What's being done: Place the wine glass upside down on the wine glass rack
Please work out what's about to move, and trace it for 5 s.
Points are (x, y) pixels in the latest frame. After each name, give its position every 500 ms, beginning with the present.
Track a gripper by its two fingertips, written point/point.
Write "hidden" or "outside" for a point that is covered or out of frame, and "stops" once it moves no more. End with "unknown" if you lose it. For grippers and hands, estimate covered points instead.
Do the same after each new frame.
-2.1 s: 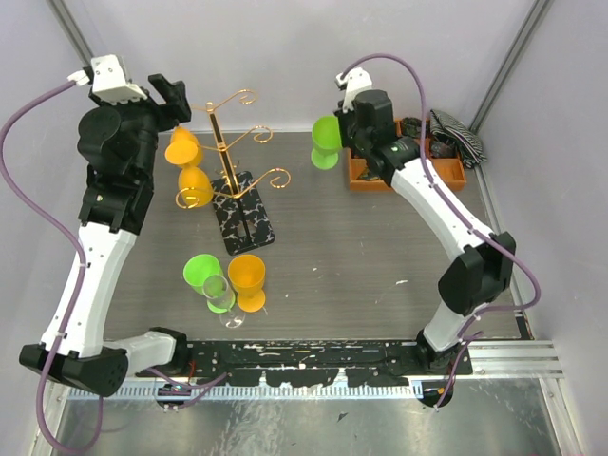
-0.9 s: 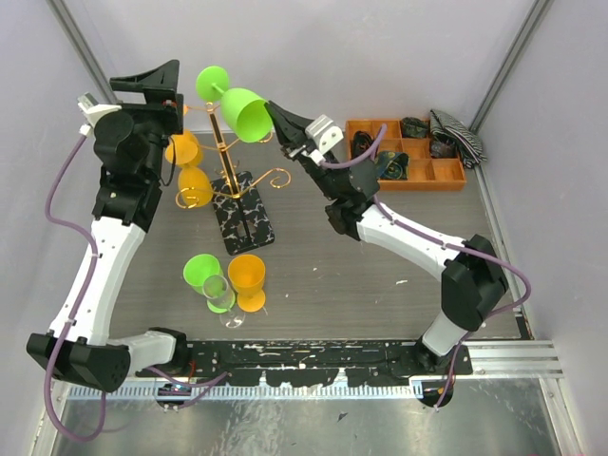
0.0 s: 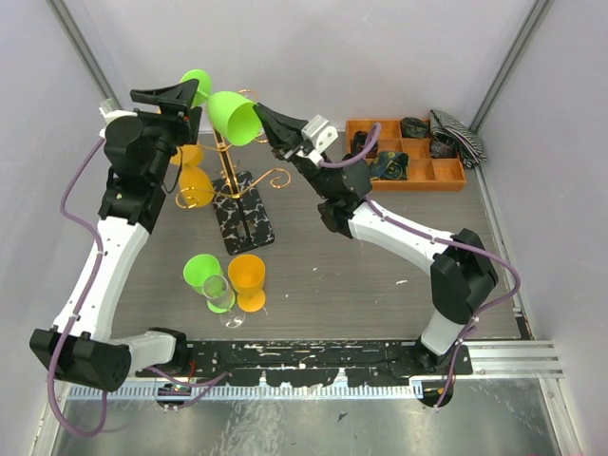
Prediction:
green plastic wine glass: (225, 110) (223, 114) (222, 110) (207, 96) (182, 103) (159, 154) (155, 191) (162, 207) (167, 214) (170, 217) (173, 220)
robot's left gripper: (200, 106)/(195, 80) (213, 102)/(210, 86) (212, 90)/(211, 85) (201, 68)/(201, 67) (176, 66)/(177, 65) (147, 112)/(149, 112) (152, 163)/(154, 163) (158, 177)/(159, 177) (170, 186)/(171, 186) (170, 188)/(171, 189) (170, 196)/(171, 196)
robot's right gripper: (255, 105)/(256, 104) (251, 109)/(251, 109) (253, 108)/(253, 107) (246, 121)/(260, 109) (254, 131)/(280, 112) (271, 129)/(298, 113) (288, 122)/(316, 108) (289, 126)/(317, 111) (289, 127)/(316, 113) stops

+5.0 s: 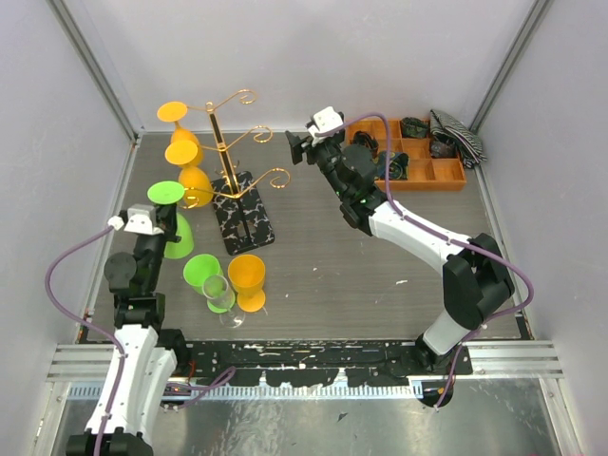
green plastic wine glass: (173, 220) (174, 226) (184, 229) (193, 223) (195, 214) (185, 205) (173, 202) (166, 201) stops
gold rack with marbled base: (234, 177) (234, 177) (234, 177) (231, 176) (226, 175) (219, 174) stops
orange plastic wine glass: (181, 135) (181, 135) (181, 135) (182, 133) (185, 129) (189, 124) stops
orange plastic wine glass: (190, 175) (190, 175) (190, 175) (188, 173) (185, 169) (180, 163) stops
robot's left gripper: (170, 196)/(171, 196) (172, 202)/(173, 202) (186, 207)/(187, 207) (197, 205)/(198, 205) (197, 195)/(198, 196) (183, 184)/(187, 184) (164, 183)/(175, 183) (147, 184)/(159, 182) (151, 193)/(166, 193) (161, 197)/(183, 199) (150, 207)/(178, 210)
robot's right gripper: (287, 131)/(314, 116) (286, 135)/(312, 119) (286, 135)/(312, 120) (286, 137)/(312, 121) (286, 137)/(312, 121) (286, 139)/(313, 122) (286, 139)/(313, 123) (287, 140)/(313, 123) (287, 140)/(314, 123) (287, 145)/(314, 128) (295, 156)/(323, 141)

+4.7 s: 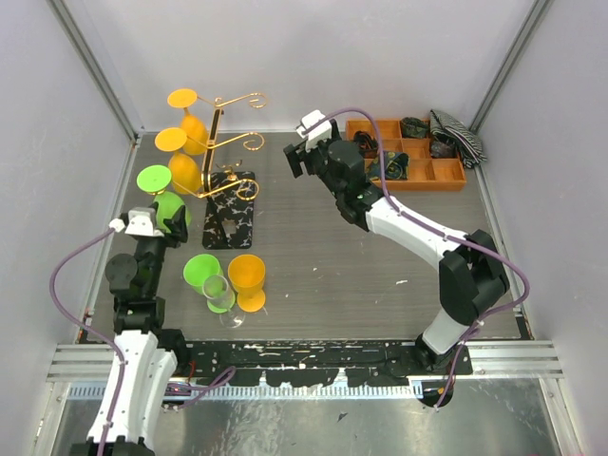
green plastic wine glass: (165, 199) (165, 199) (165, 199) (165, 199) (165, 199) (166, 199) (168, 198) (173, 196) (176, 194) stops
green plastic wine glass: (208, 281) (208, 281) (208, 281) (208, 281) (208, 281) (208, 281) (208, 281) (209, 281) (212, 279) (222, 283) (227, 277)
orange plastic wine glass: (248, 282) (248, 282) (248, 282) (248, 282) (248, 282) (248, 282) (248, 282) (248, 282) (248, 282) (258, 285) (262, 284)
clear wine glass: (222, 300) (222, 300) (222, 300) (222, 300) (222, 300) (222, 300) (222, 300) (222, 300) (222, 300) (230, 311) (231, 312)
robot's left gripper: (158, 202)/(182, 204) (150, 214)/(178, 216) (163, 234)/(188, 233) (165, 241)/(188, 236) (172, 252)/(194, 247) (178, 258)/(202, 256) (177, 259)/(201, 256) (187, 256)/(204, 254) (193, 253)/(208, 252) (203, 276)/(216, 275) (206, 265)/(207, 265)
robot's right gripper: (289, 150)/(316, 133) (297, 157)/(326, 142) (295, 157)/(324, 142) (295, 158)/(325, 144) (296, 157)/(326, 143) (297, 156)/(328, 143) (299, 157)/(330, 143) stops

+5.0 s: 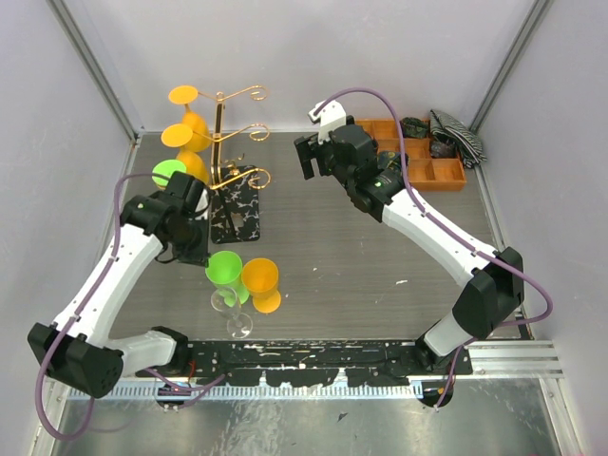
green plastic wine glass: (227, 276) (227, 276) (228, 276) (232, 272) (234, 273) (234, 248) (236, 204) (256, 174) (263, 112) (270, 81) (279, 74)
robot's left gripper: (206, 264)/(206, 264) (199, 255)/(204, 255) (201, 263)/(214, 263) (211, 262)/(213, 262) (213, 262)/(213, 262) (209, 241)/(209, 241) (206, 191)/(206, 191) (221, 167)/(221, 167) (225, 105)/(225, 105) (231, 89)/(231, 89) (241, 90)/(241, 90)
robot's right gripper: (303, 156)/(334, 141) (303, 156)/(334, 142) (303, 157)/(334, 142) (304, 157)/(334, 142) (303, 157)/(334, 142) (303, 157)/(334, 142) (304, 148)/(336, 136) (313, 124)/(347, 117) (336, 78)/(365, 82) (331, 66)/(332, 76) (322, 62)/(316, 69)

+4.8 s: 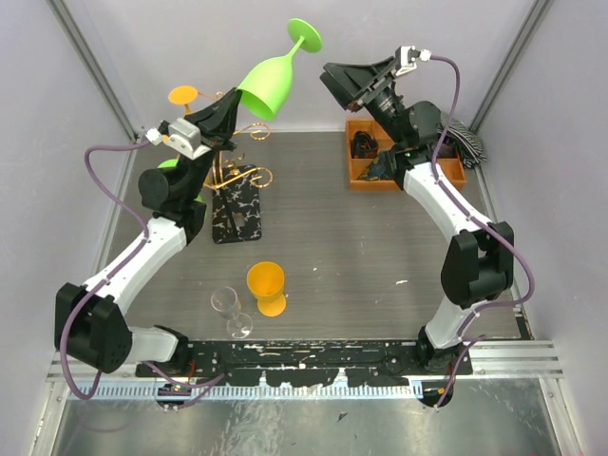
green plastic wine glass: (275, 73) (286, 77) (295, 79) (302, 75) (307, 72) (299, 82) (311, 96) (324, 111) (336, 125) (307, 129) (281, 132)
robot's left gripper: (237, 88)/(237, 88) (248, 91)/(248, 91) (257, 93)/(257, 93) (271, 96)/(271, 96) (278, 100)/(278, 100) (273, 101)/(299, 113) (250, 102)/(284, 117) (204, 68)/(243, 77) (192, 82)/(230, 87) (189, 84)/(226, 88) (186, 87)/(221, 92)
robot's right gripper: (324, 66)/(321, 75) (308, 64)/(301, 69) (307, 56)/(301, 59) (308, 51)/(305, 53) (310, 48)/(308, 50) (302, 57)/(302, 58) (347, 42)/(348, 43) (363, 70)/(366, 70) (335, 108)/(338, 107) (294, 101)/(297, 99) (272, 120)/(274, 117)

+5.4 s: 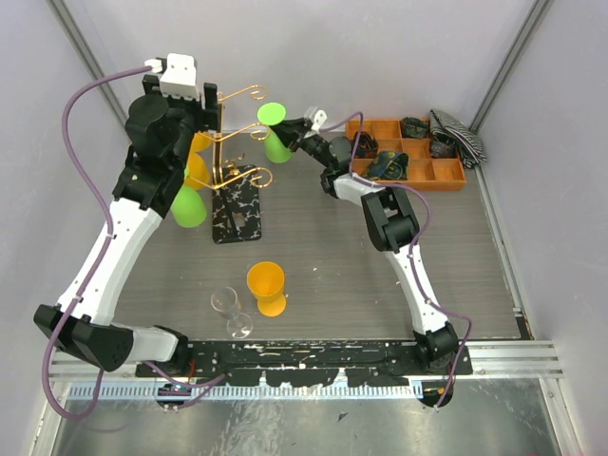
green plastic wine glass: (275, 134) (277, 124) (276, 116) (270, 118) (268, 114) (264, 116) (262, 112) (266, 116) (269, 123) (301, 103) (317, 102)
robot's left gripper: (177, 89)/(212, 94) (170, 89)/(206, 92) (167, 89)/(202, 92) (165, 90)/(200, 92) (165, 91)/(199, 93) (163, 91)/(198, 93) (164, 92)/(198, 93) (166, 96)/(199, 96) (175, 96)/(209, 98) (201, 94)/(232, 98) (234, 112)/(261, 116)
robot's right gripper: (270, 124)/(272, 121) (270, 122)/(272, 119) (268, 99)/(270, 96) (261, 109)/(263, 106) (258, 106)/(261, 103) (255, 106)/(258, 103) (258, 104)/(261, 102) (258, 106)/(261, 104) (266, 113)/(269, 111) (297, 91)/(300, 89) (322, 86)/(326, 84)

